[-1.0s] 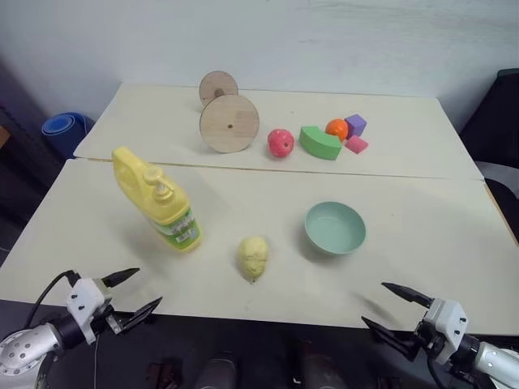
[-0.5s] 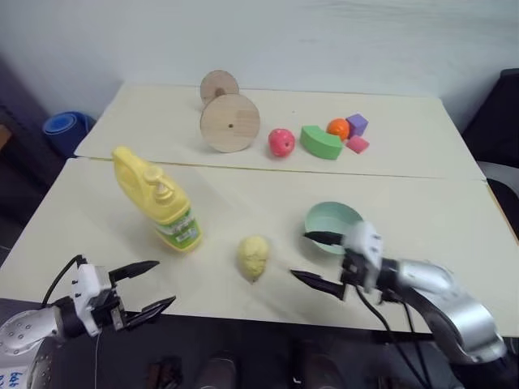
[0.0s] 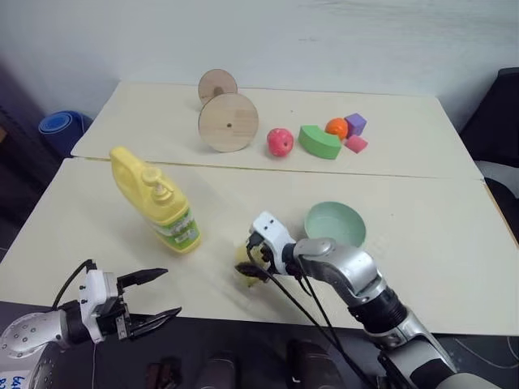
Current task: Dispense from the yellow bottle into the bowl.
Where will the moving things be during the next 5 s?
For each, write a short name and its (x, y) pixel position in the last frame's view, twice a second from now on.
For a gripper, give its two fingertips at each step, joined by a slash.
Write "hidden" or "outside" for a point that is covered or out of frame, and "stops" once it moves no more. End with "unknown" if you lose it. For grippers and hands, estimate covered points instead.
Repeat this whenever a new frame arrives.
pale yellow vegetable: (251, 259) (300, 233) (414, 226) (408, 236) (427, 243) (422, 244) (421, 244) (421, 244) (414, 241) stops
green bowl: (335, 228) (337, 229) (337, 229) (330, 225) (333, 226) (323, 224) (280, 221) (216, 201) (201, 199) (199, 194) (239, 208)
left gripper: (169, 270)/(182, 308) (184, 261)/(198, 301) (213, 250)/(227, 293) (210, 245)/(220, 286) (201, 251)/(212, 292) (185, 242)/(198, 279) (144, 210)/(158, 232) (137, 141)/(140, 145) (149, 146)/(152, 150) (154, 150)/(157, 154) (157, 189)/(159, 193)
right gripper: (246, 243)/(234, 267) (297, 212)/(282, 242) (415, 208)/(392, 231) (393, 218)/(374, 242) (325, 236)/(312, 265) (307, 237)/(300, 250) (274, 242)/(271, 251) (221, 231)/(221, 241) (203, 222)/(201, 234) (195, 216)/(194, 228) (236, 230)/(234, 240)

